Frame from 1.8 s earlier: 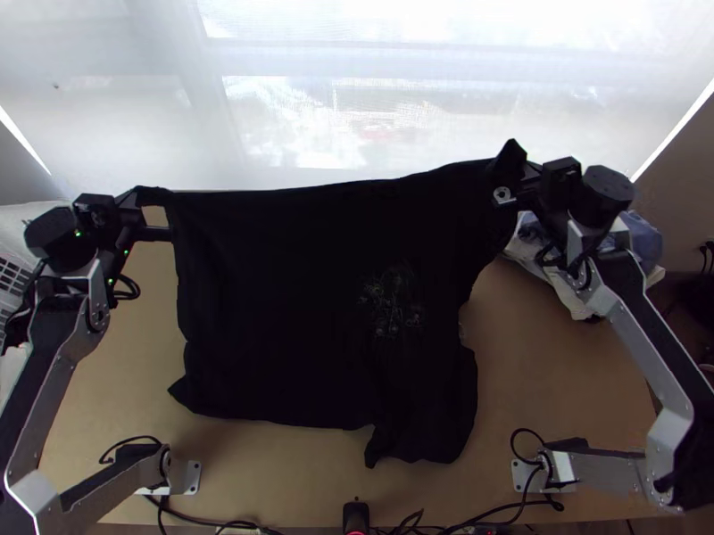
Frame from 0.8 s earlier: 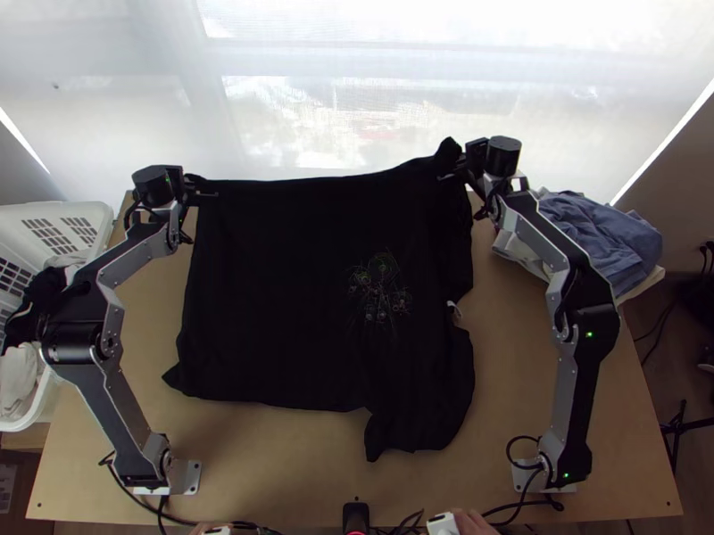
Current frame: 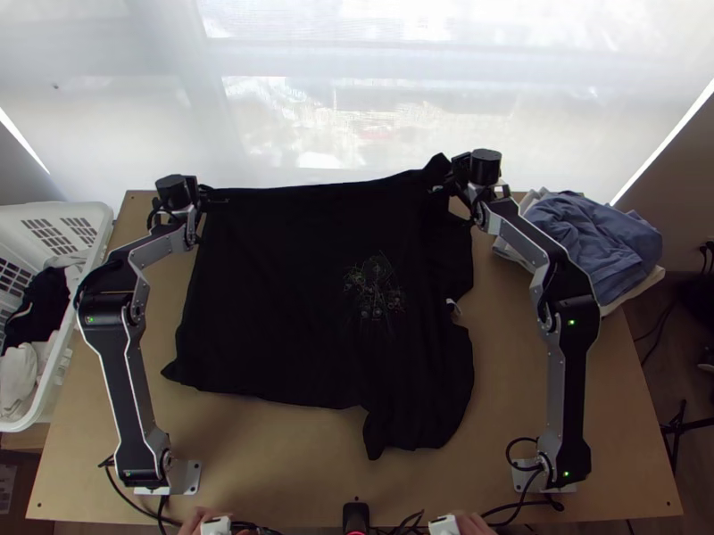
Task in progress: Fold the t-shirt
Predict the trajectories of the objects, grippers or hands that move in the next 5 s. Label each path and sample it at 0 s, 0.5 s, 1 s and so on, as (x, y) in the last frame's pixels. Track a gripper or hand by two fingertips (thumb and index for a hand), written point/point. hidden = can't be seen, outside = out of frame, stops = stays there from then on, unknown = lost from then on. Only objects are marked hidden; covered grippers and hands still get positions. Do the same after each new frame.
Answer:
black t-shirt: (332, 301) (331, 303) (331, 309) (331, 318) (332, 324) (332, 327) (332, 330) stops
hand on the right: (428, 533)/(459, 515) (446, 533)/(465, 529) outside outside outside outside outside outside outside outside outside
robot's left gripper: (199, 185)/(199, 185) (195, 189)/(195, 189) (190, 198)/(190, 198) (192, 222)/(192, 222) (191, 240)/(191, 240) (190, 253)/(190, 253) (188, 267)/(188, 267) (187, 279)/(187, 279) (184, 288)/(184, 288) stops
robot's right gripper: (450, 166)/(450, 166) (450, 179)/(450, 179) (454, 189)/(454, 189) (460, 217)/(460, 217) (454, 250)/(454, 250) (453, 267)/(453, 267) (458, 280)/(458, 280) (460, 291)/(460, 291) (460, 295)/(460, 295) (459, 301)/(459, 301) (456, 311)/(456, 311)

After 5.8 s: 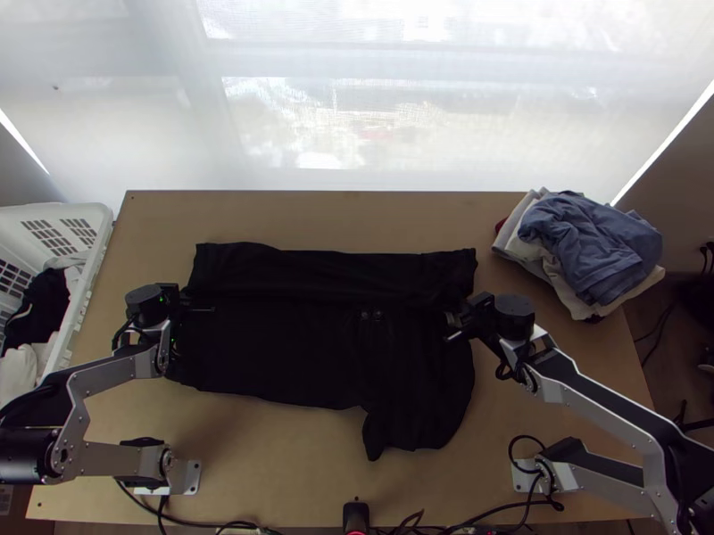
black t-shirt: (332, 334) (332, 334) (332, 334) (332, 334) (332, 335) (331, 335) (332, 335) (332, 335) (333, 330) (335, 318) (336, 306)
robot's left gripper: (185, 292)/(185, 292) (176, 294)/(197, 295) (175, 329)/(209, 333) (163, 362)/(200, 365) (165, 372)/(190, 375) (178, 380)/(178, 380) (179, 378)/(179, 378) (180, 371)/(180, 371) (180, 368)/(180, 368) (170, 348)/(170, 348) (167, 326)/(167, 326)
robot's right gripper: (457, 300)/(457, 300) (443, 323)/(472, 304) (459, 325)/(494, 303) (463, 343)/(499, 319) (460, 355)/(495, 329) (446, 391)/(472, 356) (422, 449)/(430, 403) (422, 462)/(423, 420) (421, 418)/(421, 416) (430, 373)/(430, 373) (445, 334)/(445, 333)

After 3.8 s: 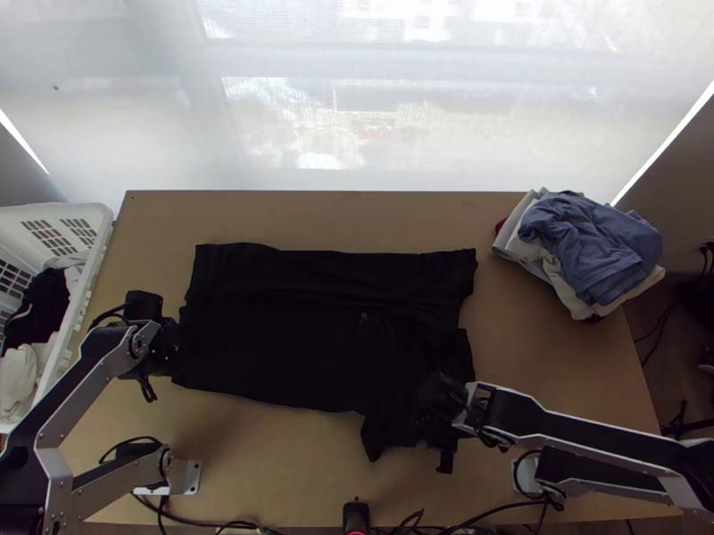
black t-shirt: (332, 334) (334, 322) (335, 311) (337, 299) (336, 293) (335, 287) (336, 283) (335, 281) stops
robot's left gripper: (180, 370)/(180, 370) (176, 360)/(176, 360) (165, 333)/(165, 333) (173, 307)/(173, 307) (180, 284)/(180, 284) (180, 263)/(180, 263) (189, 251)/(189, 251) (192, 253)/(192, 253) (191, 255)/(191, 255) (184, 251)/(201, 252) (165, 269)/(198, 270)
robot's right gripper: (420, 434)/(421, 419) (423, 393)/(423, 393) (443, 347)/(443, 347) (443, 308)/(444, 308) (445, 267)/(445, 266) (444, 252)/(445, 252) (446, 251)/(446, 251) (442, 247)/(442, 246) (435, 237)/(435, 237) (438, 254)/(455, 236) (424, 241)/(451, 214)

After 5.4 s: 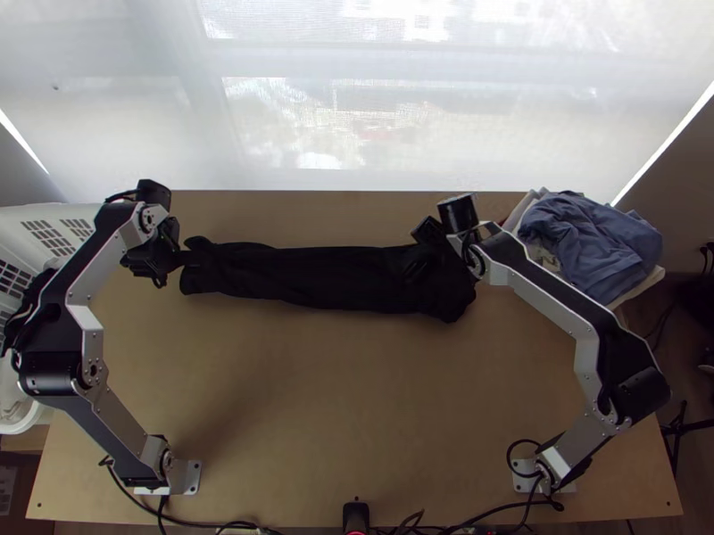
robot's left gripper: (166, 278)/(199, 278) (173, 282)/(202, 282) (184, 286)/(184, 286) (167, 292)/(172, 293) (157, 286)/(191, 282) (168, 280)/(201, 272) (168, 280)/(200, 271) (181, 280)/(212, 271) (150, 278)/(184, 269) (173, 268)/(205, 260) (179, 276)/(210, 268)
robot's right gripper: (400, 268)/(425, 239) (399, 292)/(421, 264) (405, 295)/(427, 268) (411, 295)/(434, 269) (406, 281)/(429, 253) (395, 275)/(419, 246) (390, 280)/(414, 250) (384, 287)/(407, 257) (382, 289)/(405, 259) (377, 290)/(401, 260) (369, 298)/(392, 267)

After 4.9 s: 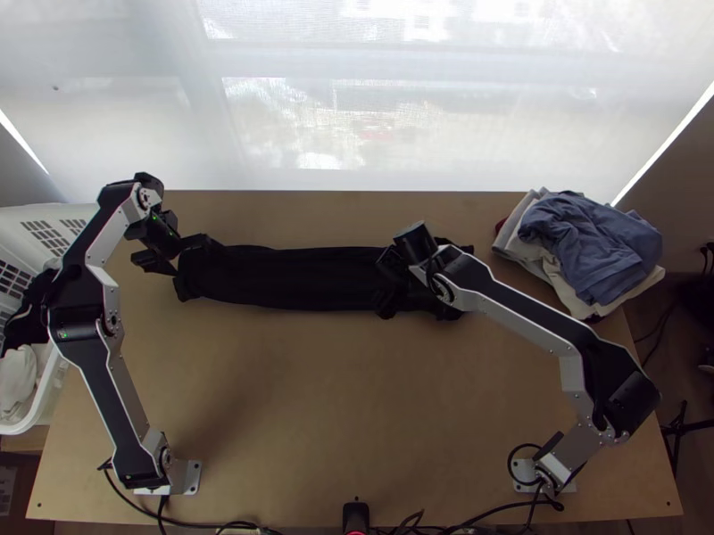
black t-shirt: (328, 276) (330, 276) (331, 275) (332, 271) (333, 267) (334, 263) (346, 262) (365, 261) (384, 262) (399, 266) (404, 271)
robot's left gripper: (177, 275)/(209, 266) (199, 281)/(218, 276) (212, 276)/(212, 275) (215, 239)/(215, 239) (218, 229)/(219, 228) (223, 217)/(223, 216) (251, 207)/(251, 206) (308, 209)/(309, 209) (367, 206)/(367, 206) (414, 226)/(415, 226) (441, 243)/(441, 243)
robot's right gripper: (370, 297)/(393, 265) (368, 305)/(390, 273) (369, 313)/(390, 282) (373, 322)/(395, 293) (375, 313)/(398, 285) (369, 295)/(394, 270) (371, 304)/(395, 280) (383, 286)/(410, 260) (449, 263)/(485, 240) (478, 272)/(518, 252) (481, 279)/(521, 260)

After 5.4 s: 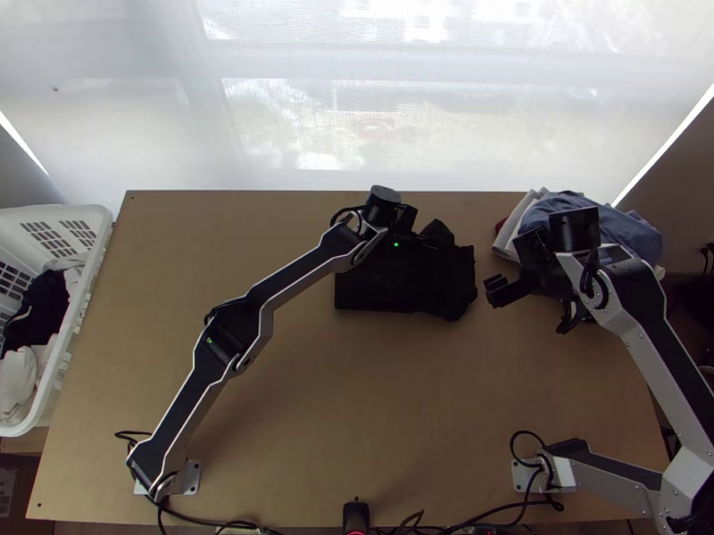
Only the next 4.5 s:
robot's left gripper: (448, 253)/(448, 254) (429, 245)/(451, 249) (340, 247)/(362, 246) (331, 265)/(354, 265) (351, 262)/(375, 265) (352, 281)/(376, 285) (334, 290)/(358, 293) (337, 280)/(362, 284) stops
robot's right gripper: (481, 282)/(521, 263) (477, 282)/(516, 262) (413, 253)/(445, 230) (422, 289)/(452, 269) (449, 286)/(483, 266) (427, 285)/(458, 266) (439, 323)/(470, 303) (423, 293)/(451, 264) (382, 318)/(400, 284) (377, 310)/(391, 280)

